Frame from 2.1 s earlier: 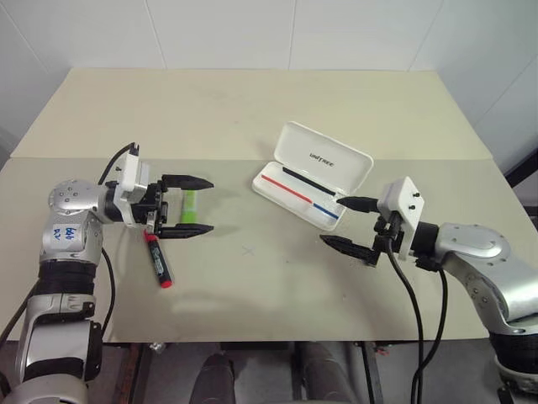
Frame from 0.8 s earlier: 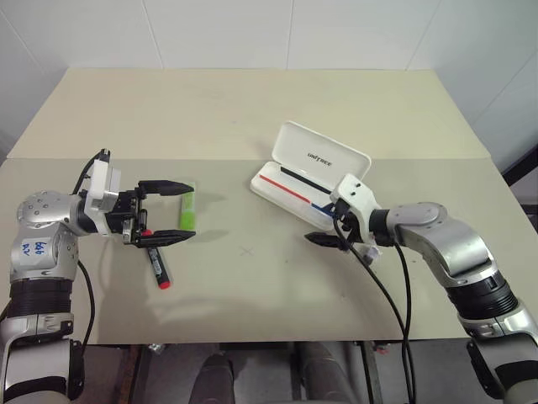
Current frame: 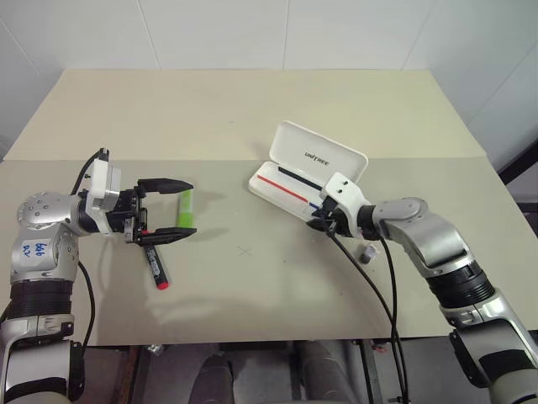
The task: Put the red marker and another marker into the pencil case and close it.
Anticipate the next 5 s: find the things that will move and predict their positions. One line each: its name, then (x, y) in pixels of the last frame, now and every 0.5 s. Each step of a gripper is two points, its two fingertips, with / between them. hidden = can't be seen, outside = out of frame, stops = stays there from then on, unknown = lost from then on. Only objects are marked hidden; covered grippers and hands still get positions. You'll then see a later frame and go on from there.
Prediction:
white pencil case: (308, 175) (295, 171) (273, 223) (274, 226) (274, 223) stops
red and black marker: (156, 258) (156, 258) (156, 258) (156, 258) (156, 258) (156, 258) (156, 258) (152, 257) (193, 246) (233, 235) (267, 225)
left gripper: (193, 186)/(197, 230) (192, 181)/(197, 226) (190, 181)/(195, 224) (180, 181)/(193, 218) (168, 179)/(192, 208) (147, 207)/(180, 220) (136, 248)/(169, 245) (150, 243)/(165, 244) (194, 235)/(205, 240) (238, 226)/(245, 236) (273, 217)/(278, 230)
right gripper: (312, 214)/(306, 223) (307, 221)/(303, 228) (299, 268)/(299, 274) (300, 265)/(302, 286) (300, 257)/(305, 294) (303, 255)/(308, 298) (305, 255)/(311, 297) (308, 251)/(312, 292) (314, 245)/(314, 287) (320, 239)/(317, 282) (327, 234)/(320, 277)

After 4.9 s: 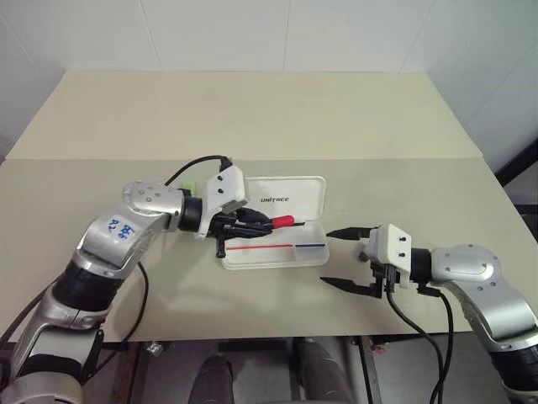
red and black marker: (261, 226) (288, 221) (281, 231) stops
green highlighter: (187, 206) hidden hidden hidden (192, 205) (192, 205) (194, 199) (210, 183) (263, 202) (264, 225) (265, 248)
left gripper: (268, 218)/(273, 231) (294, 213)/(299, 226) (294, 207)/(299, 235) (249, 150)/(271, 180) (178, 127)/(216, 139) (178, 189)/(207, 188) (185, 192)/(203, 193) (208, 175)/(222, 182) (265, 194)/(271, 213) (268, 217)/(273, 235) (272, 240)/(276, 257)
right gripper: (325, 235)/(319, 278) (332, 232)/(322, 274) (335, 231)/(324, 273) (335, 228)/(325, 269) (334, 226)/(327, 268) (332, 227)/(326, 269) (333, 230)/(327, 272) (335, 228)/(328, 269) (340, 226)/(331, 267) (342, 230)/(331, 270) (345, 233)/(332, 273)

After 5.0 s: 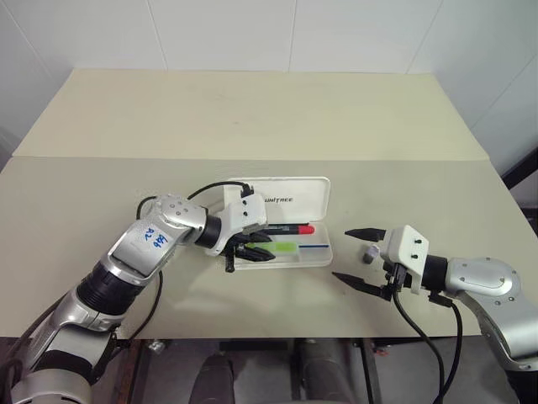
small gray eraser: (369, 253) (369, 253) (369, 253) (369, 253) (362, 248) (349, 237) (322, 221) (307, 242) (308, 254) stops
left gripper: (272, 240)/(276, 257) (274, 234)/(281, 265) (265, 219)/(272, 258) (246, 206)/(253, 246) (240, 199)/(248, 242) (236, 192)/(244, 237) (221, 207)/(223, 255) (207, 214)/(207, 260) (207, 210)/(208, 256) (212, 186)/(219, 231) (216, 157)/(219, 175)
right gripper: (345, 233)/(332, 273) (349, 234)/(336, 273) (360, 229)/(354, 268) (361, 232)/(365, 269) (358, 238)/(361, 258) (354, 232)/(352, 241) (328, 219)/(325, 227) (314, 238)/(310, 247) (309, 222)/(305, 264) (319, 201)/(310, 244) (336, 201)/(327, 244)

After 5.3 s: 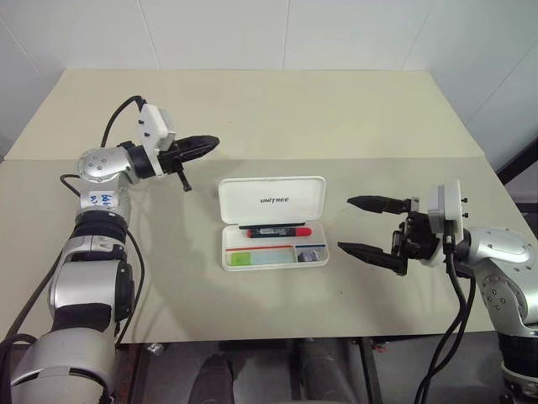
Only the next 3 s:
white pencil case: (274, 222) (275, 224) (279, 235) (280, 243) stops
left gripper: (219, 139)/(219, 142) (240, 178)/(240, 183) (253, 202)/(253, 205) (260, 222)/(259, 225) (261, 233)/(259, 236) (274, 233)/(272, 236) (245, 190)/(244, 215)
right gripper: (346, 200)/(337, 243) (353, 199)/(342, 243) (371, 185)/(367, 230) (381, 180)/(382, 226) (379, 186)/(382, 233) (378, 187)/(381, 233) (383, 187)/(386, 234)

